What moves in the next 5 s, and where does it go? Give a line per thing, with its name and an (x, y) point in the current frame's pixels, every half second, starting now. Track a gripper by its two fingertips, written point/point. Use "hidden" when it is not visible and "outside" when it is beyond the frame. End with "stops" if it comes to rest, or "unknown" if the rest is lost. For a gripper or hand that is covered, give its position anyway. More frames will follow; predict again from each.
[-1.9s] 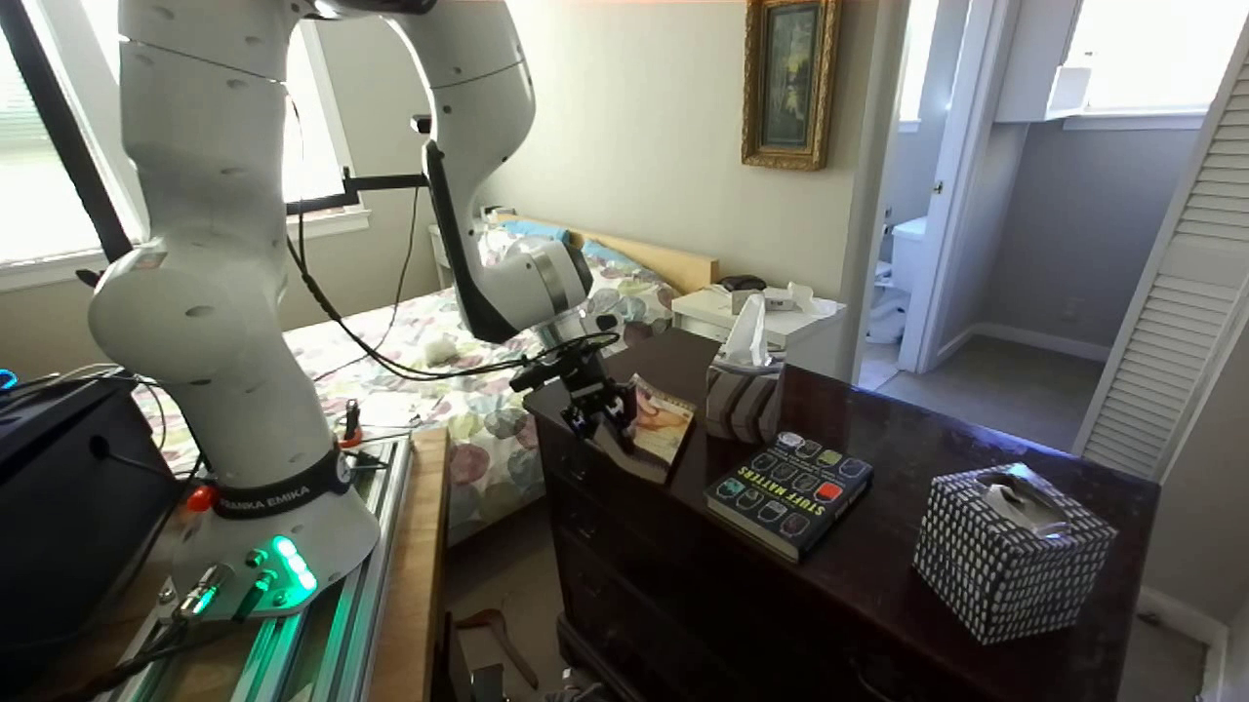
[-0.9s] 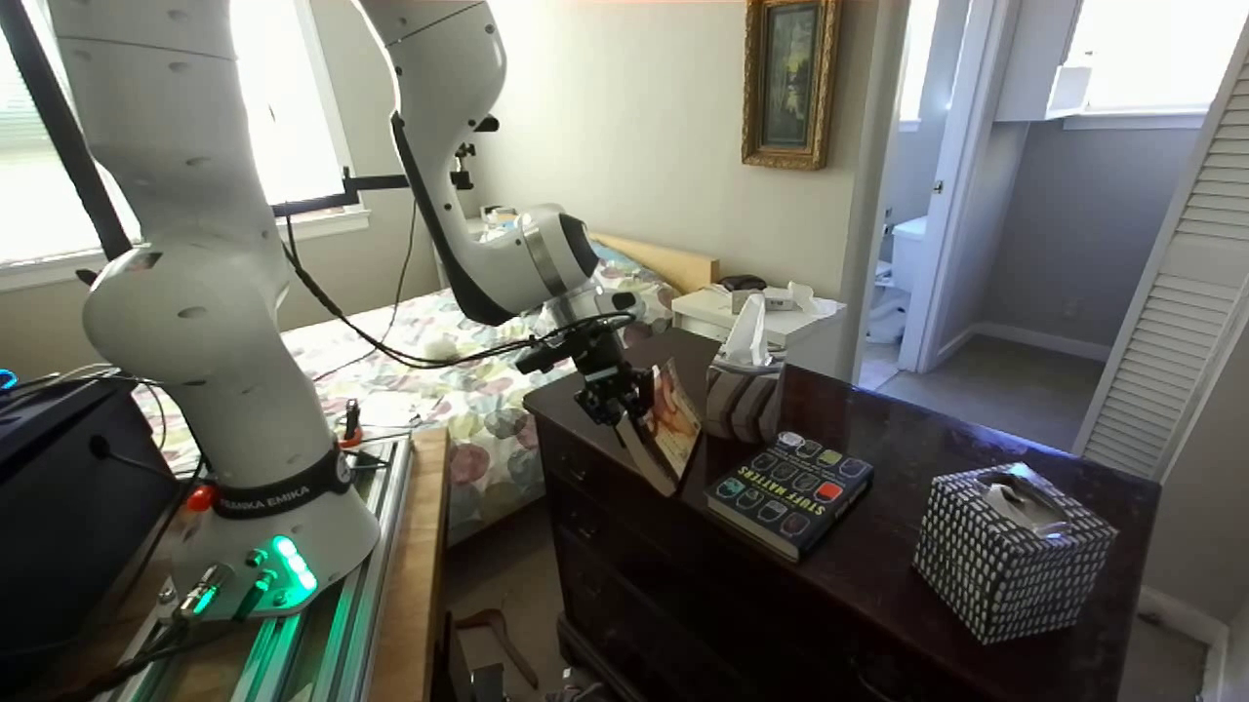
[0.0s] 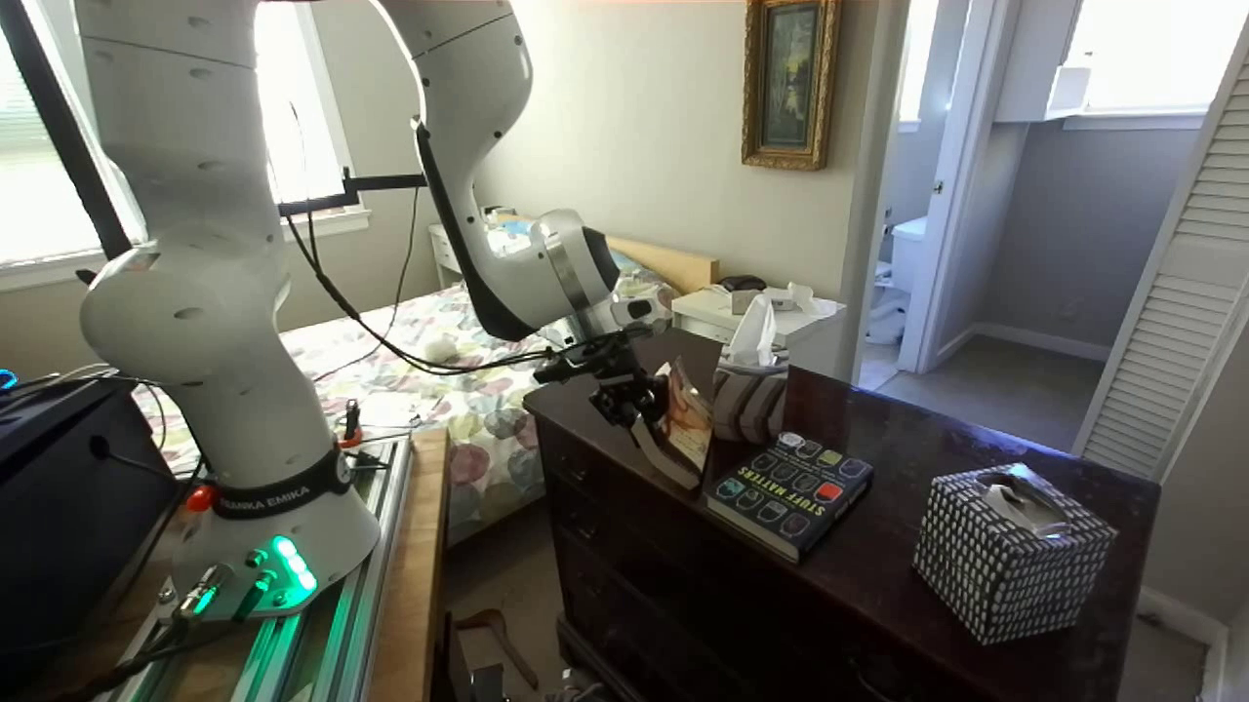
orange and cream paperback book: (675, 429) (677, 425) (684, 431) (687, 433) (690, 434) (694, 444) (699, 454) (697, 454) (701, 452) stops
gripper: (660, 442)/(643, 444) (661, 438)/(644, 439) (677, 438)/(658, 443) (686, 429)/(666, 437) (685, 423)/(665, 432) (683, 433)/(669, 440) (700, 447)/(664, 463) (701, 453)/(655, 471) (698, 442)/(656, 453) (690, 446)/(674, 447) (674, 453)/(673, 453)

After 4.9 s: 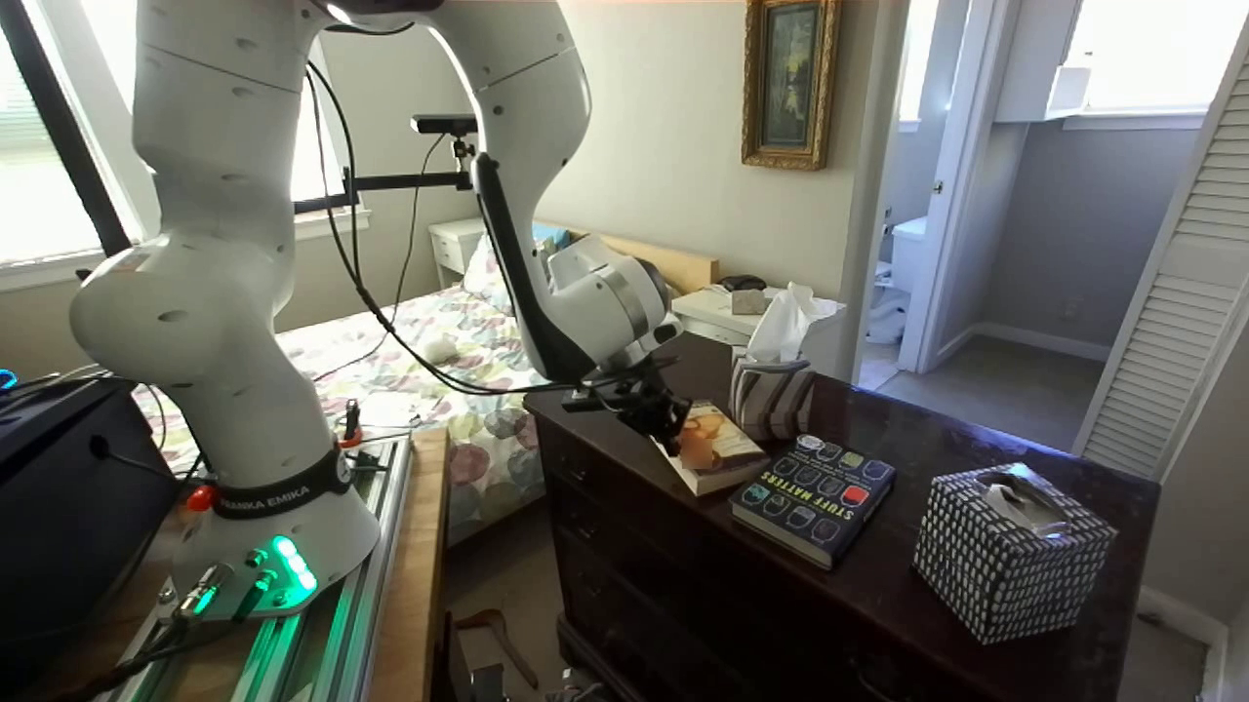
orange and cream paperback book: (708, 449) (698, 448) (687, 447) stops
gripper: (674, 453)/(673, 453) (667, 449)/(666, 449) (636, 446)/(635, 446) (652, 418)/(628, 420) (665, 403)/(620, 413) (679, 392)/(635, 412) (676, 403)/(634, 423) stops

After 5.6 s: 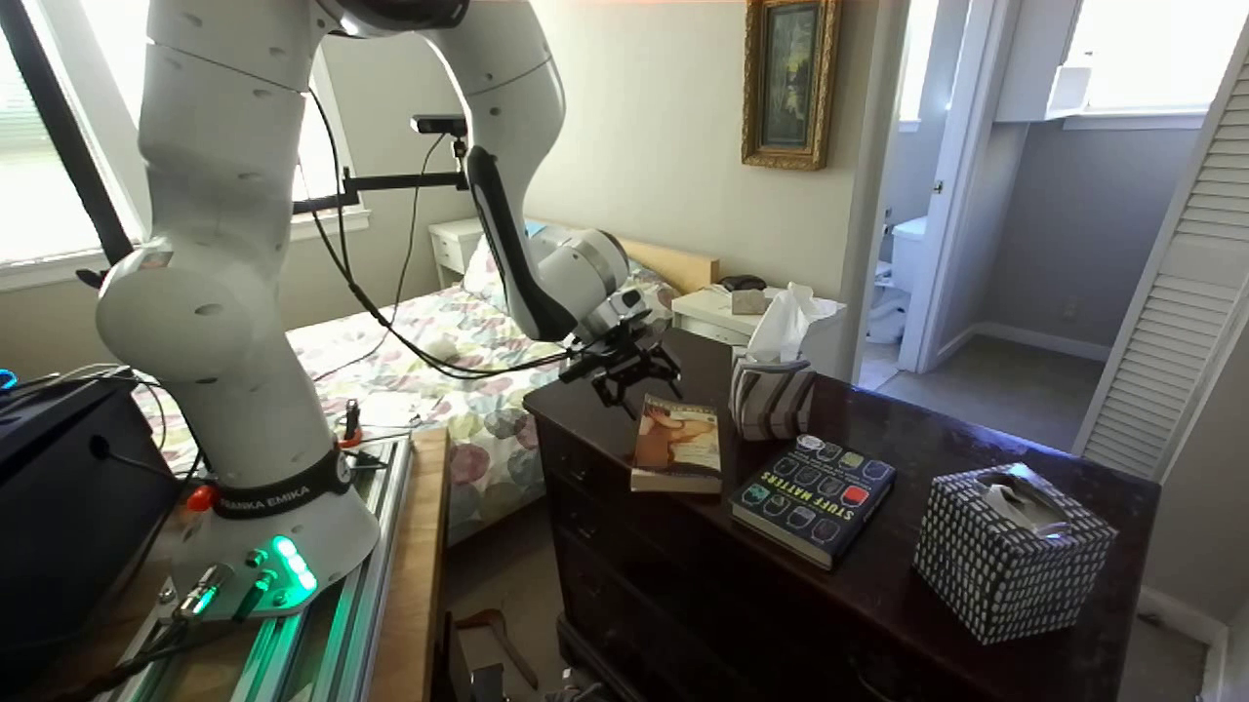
orange and cream paperback book: (677, 447) (680, 447) (682, 448) (686, 449) (692, 449) (691, 446) (692, 441) (695, 436) (702, 432) (720, 426) (741, 419)
gripper: (678, 397)/(637, 416) (685, 400)/(644, 420) (692, 408)/(650, 427) (694, 420)/(658, 434) (688, 433)/(674, 438) (684, 428)/(683, 428) (682, 405)/(682, 405) (683, 396)/(683, 396) (703, 389)/(702, 389) (722, 380)/(721, 381) (735, 367)/(735, 368)

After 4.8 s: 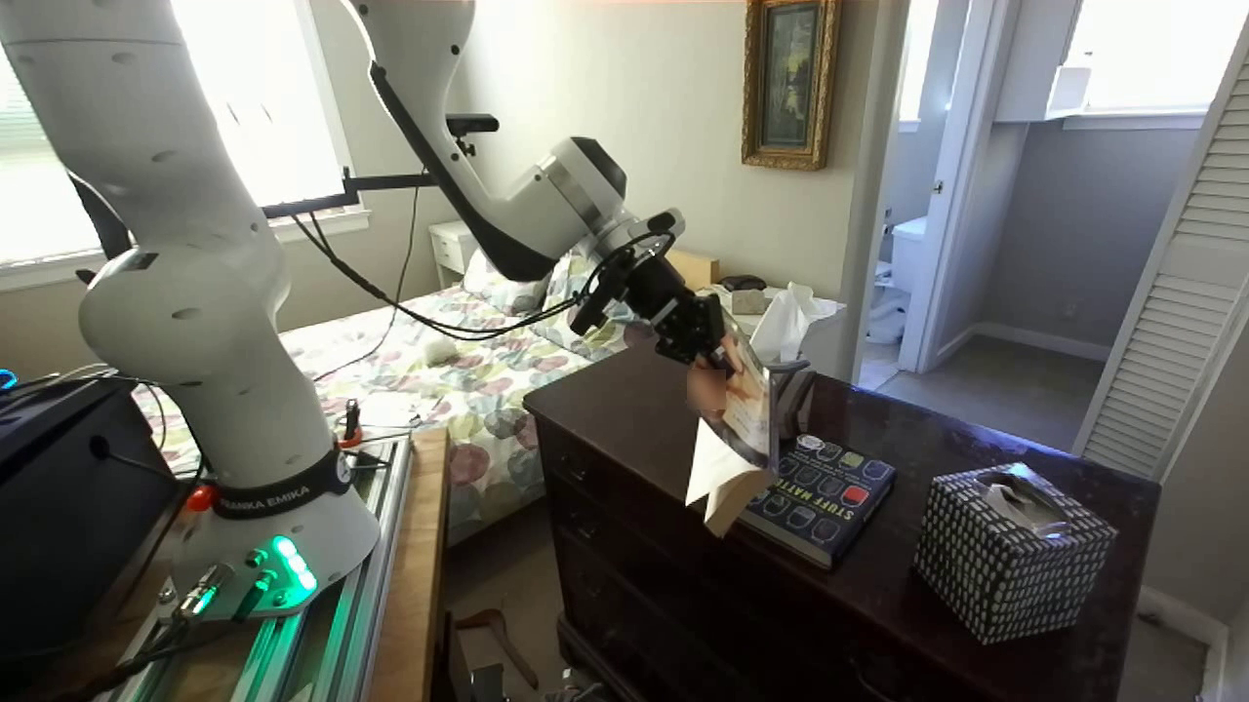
orange and cream paperback book: (732, 423) (756, 412) (763, 413) (759, 402) (764, 399) (780, 407) (781, 431) (792, 446) (805, 459) (813, 466) (816, 471)
gripper: (729, 375)/(729, 376) (750, 351)/(749, 351) (757, 361)/(756, 362) (753, 351)/(752, 351) (758, 351)/(758, 351) (772, 370)/(771, 370) (781, 401)/(780, 401) (796, 419)/(796, 419) (817, 424)/(817, 424) (828, 432)/(828, 432) (841, 408)/(830, 415)

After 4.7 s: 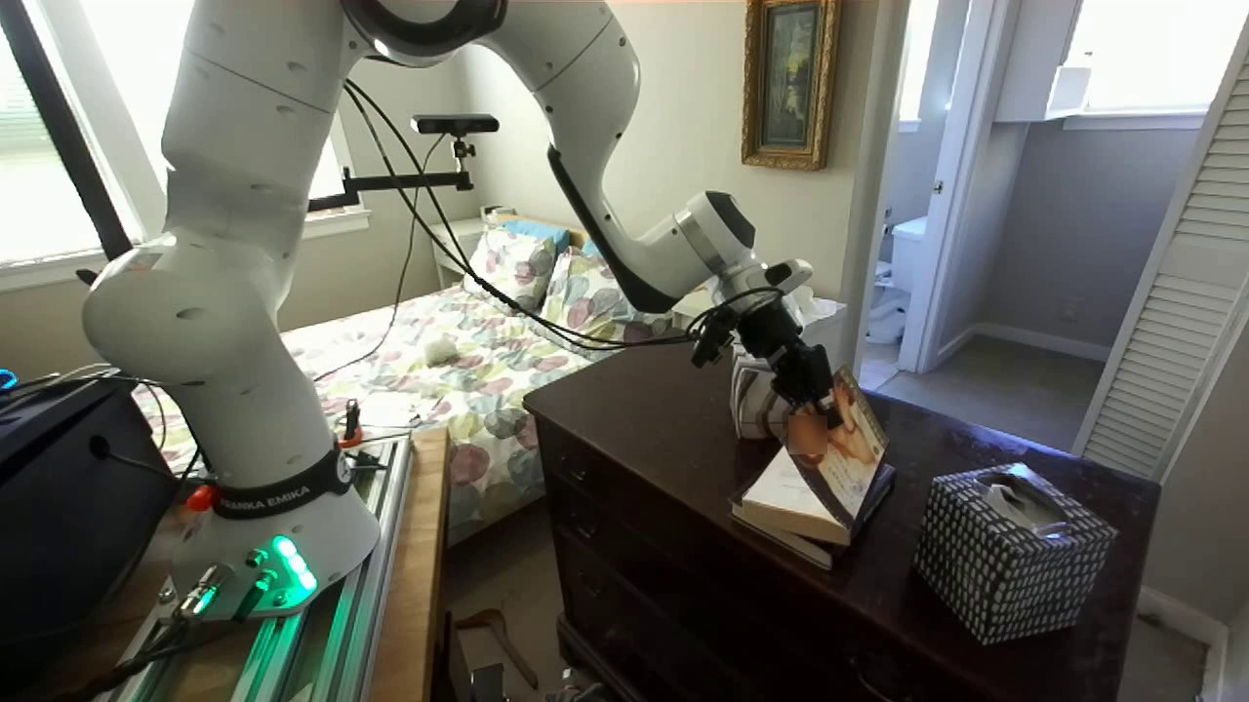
gripper: (837, 424)/(833, 427) (834, 396)/(818, 405) (773, 386)/(754, 395) (735, 406)/(722, 407) (739, 413)/(736, 412) (750, 442)/(750, 441) (755, 471)/(748, 468) (768, 463)/(744, 455) (818, 454)/(769, 443) (841, 486)/(800, 477) (825, 505)/(813, 502)

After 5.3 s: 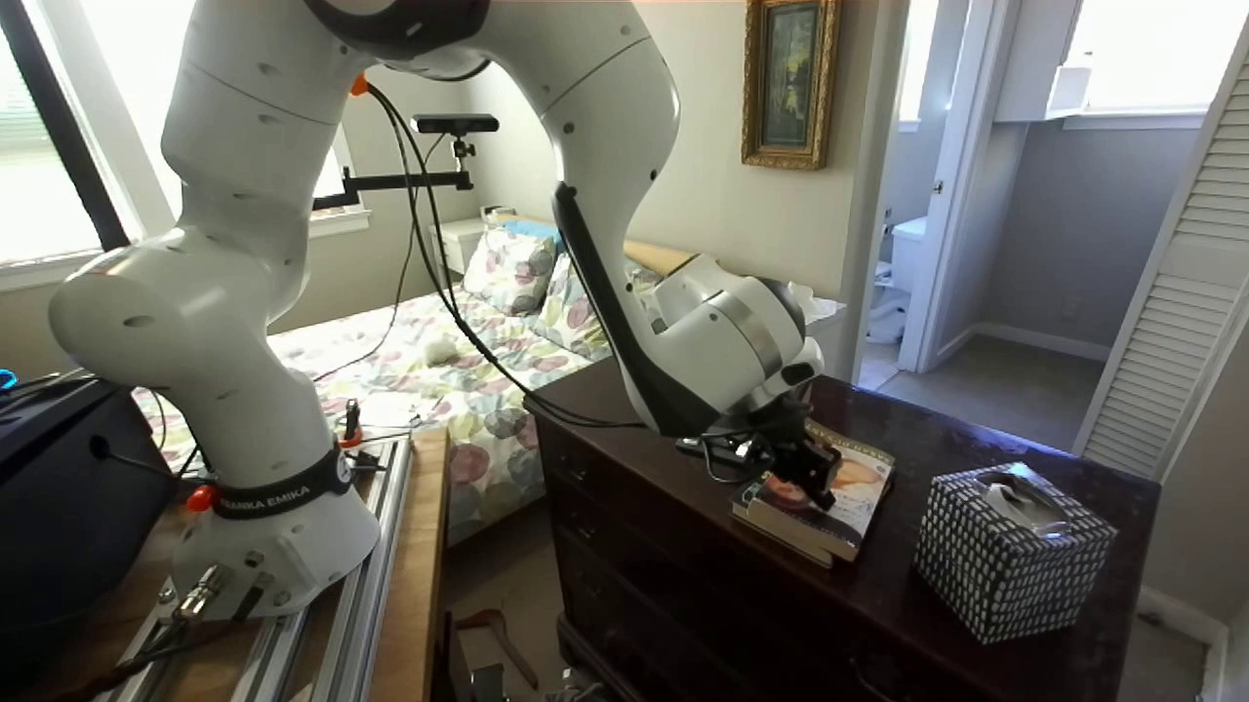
gripper: (825, 505)/(822, 504) (821, 502)/(818, 501) (818, 499)/(815, 498) (826, 509)/(823, 508) (832, 507)/(829, 506) (860, 504)/(851, 502) (869, 544)/(828, 524) (892, 555)/(833, 526) (901, 560)/(873, 544) (886, 562)/(886, 562) (886, 554)/(885, 553)

